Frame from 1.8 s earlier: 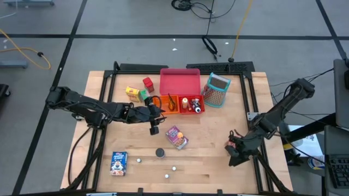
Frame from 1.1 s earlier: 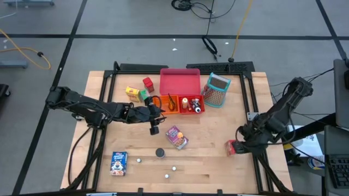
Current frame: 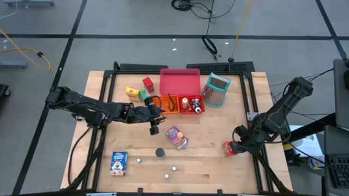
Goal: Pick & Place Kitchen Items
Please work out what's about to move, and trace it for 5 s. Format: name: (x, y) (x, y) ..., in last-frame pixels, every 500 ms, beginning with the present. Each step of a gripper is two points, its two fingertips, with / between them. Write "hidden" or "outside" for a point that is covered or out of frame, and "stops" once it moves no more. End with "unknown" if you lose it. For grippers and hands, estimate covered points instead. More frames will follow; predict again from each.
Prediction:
red cereal box: (230, 149) (220, 134) (201, 114) (192, 97) (185, 81) (184, 73) (187, 73) (191, 75) (191, 74) (189, 76) (189, 77)
robot's right gripper: (235, 149)/(235, 149) (226, 138)/(226, 138) (209, 117)/(209, 117) (198, 96)/(198, 96) (192, 80)/(192, 80) (191, 76)/(191, 76) (193, 76)/(193, 76) (195, 76)/(195, 76) (196, 75)/(196, 75) (193, 71)/(195, 71) (191, 63)/(192, 61)

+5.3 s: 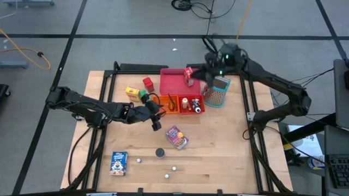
green box: (146, 97) (146, 97) (146, 97) (146, 97) (146, 96) (146, 96) (146, 96) (149, 90) (158, 84) (167, 77) (176, 73)
robot's left gripper: (164, 105)/(166, 111) (149, 102)/(152, 107) (148, 103)/(150, 108) (147, 99)/(149, 104) (147, 99)/(148, 103) (147, 100)/(147, 100) (148, 100)/(148, 100) (152, 93)/(152, 93) (162, 81)/(162, 81) (170, 77)/(170, 77) (177, 74)/(177, 74)
robot's right gripper: (190, 78)/(190, 75) (191, 113)/(191, 110) (190, 127)/(190, 124) (190, 134)/(190, 131) (190, 133)/(189, 130) stops

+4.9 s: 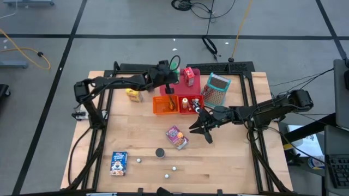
green box: (174, 72) (183, 78) (188, 88) stops
robot's left gripper: (176, 74)/(176, 74) (184, 75)/(184, 75) (185, 75)/(185, 76) (173, 74)/(173, 77) (152, 87)/(153, 92) (140, 92)/(141, 97) (132, 91)/(133, 98) (132, 91)/(133, 98) (132, 94)/(132, 94) (134, 90)/(134, 90) (131, 88)/(132, 90)

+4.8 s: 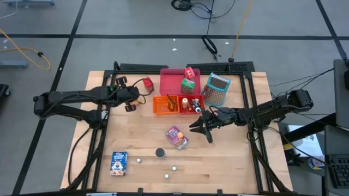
yellow box: (134, 96) (134, 97) (135, 97) (135, 97) (134, 95) (134, 90) (134, 91) (133, 90) (133, 89) (134, 87) (142, 85)
robot's left gripper: (133, 90)/(133, 90) (131, 90)/(133, 94) (129, 89)/(132, 96) (128, 92)/(132, 98) (129, 95)/(132, 101) (131, 97)/(132, 98) (130, 96)/(132, 101) (129, 94)/(131, 99) (128, 95)/(129, 95) (129, 97)/(129, 97) (138, 92)/(138, 92)

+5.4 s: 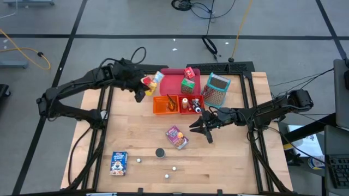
red cereal box: (189, 76) (189, 76) (189, 76) (189, 76) (190, 76) (193, 75) (196, 75) stops
yellow box: (153, 83) (162, 83) (169, 79) (174, 75) (177, 73) (179, 76) (182, 78) stops
robot's left gripper: (150, 88)/(150, 88) (157, 87)/(157, 87) (165, 80)/(165, 80) (170, 76)/(170, 76) (172, 73)/(172, 73) (178, 73)/(178, 73) (179, 77)/(180, 76) (180, 74)/(182, 74) (159, 79)/(160, 81) (147, 76)/(149, 80) (143, 74)/(150, 78)

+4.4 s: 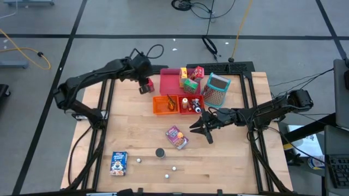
robot's left gripper: (147, 76)/(149, 80) (143, 74)/(149, 78) (144, 81)/(153, 83) (144, 83)/(153, 84) (143, 84)/(152, 85) (144, 86)/(153, 87) (144, 86)/(153, 87) (144, 84)/(153, 85) (145, 84)/(152, 85) (142, 88)/(148, 90) (142, 88)/(148, 91)

